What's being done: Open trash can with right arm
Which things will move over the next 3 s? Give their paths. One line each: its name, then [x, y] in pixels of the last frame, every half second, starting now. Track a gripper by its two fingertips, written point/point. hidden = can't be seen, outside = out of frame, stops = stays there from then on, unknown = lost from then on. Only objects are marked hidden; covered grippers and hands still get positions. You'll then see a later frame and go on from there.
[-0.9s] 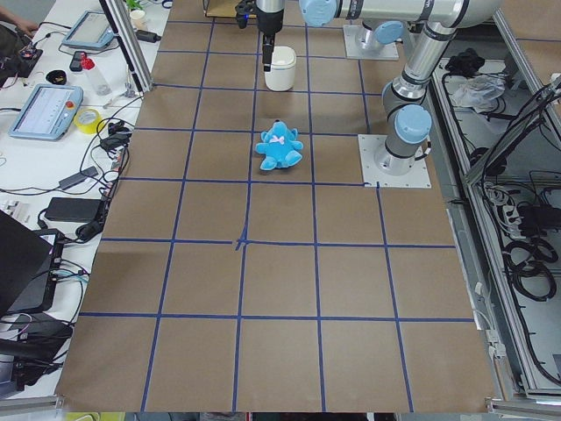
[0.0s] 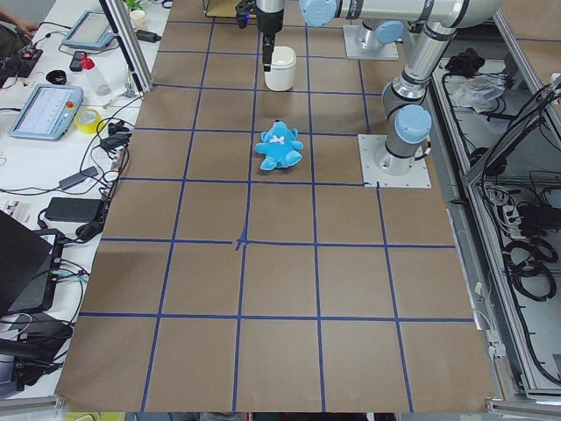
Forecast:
right gripper: [273, 32]/[273, 32] [278, 34]/[278, 34] [281, 37]/[281, 37] [281, 39]/[281, 39] [281, 41]/[281, 41] [280, 39]/[280, 39] [276, 31]/[276, 31]

